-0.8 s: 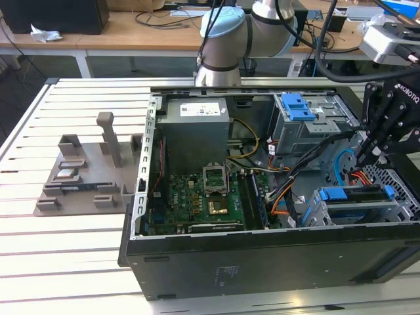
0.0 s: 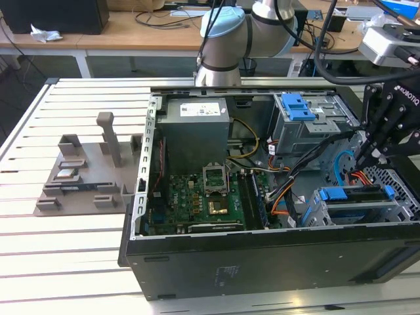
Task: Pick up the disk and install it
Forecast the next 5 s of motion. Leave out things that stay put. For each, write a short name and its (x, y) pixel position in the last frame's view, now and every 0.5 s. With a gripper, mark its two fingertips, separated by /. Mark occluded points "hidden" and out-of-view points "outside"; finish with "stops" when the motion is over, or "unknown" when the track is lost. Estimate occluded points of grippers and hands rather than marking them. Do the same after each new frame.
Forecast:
gripper: (358, 161)/(360, 164) (358, 162)/(360, 165) (358, 163)/(360, 166) (357, 164)/(359, 167) (356, 164)/(358, 167) (355, 166)/(357, 169) (356, 170)/(358, 173) (357, 173)/(358, 176) (357, 176)/(359, 179) (358, 178)/(360, 181) (359, 181)/(361, 184)

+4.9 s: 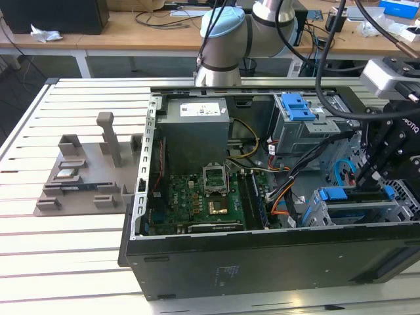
gripper: (358, 180)/(360, 183) (359, 183)/(361, 186) (357, 185)/(359, 188) (357, 185)/(359, 188) (359, 179)/(363, 187) (361, 180)/(362, 181) (357, 184)/(358, 184) (360, 181)/(360, 181) (368, 171)/(368, 171) (376, 160)/(376, 160) (384, 149)/(384, 149)

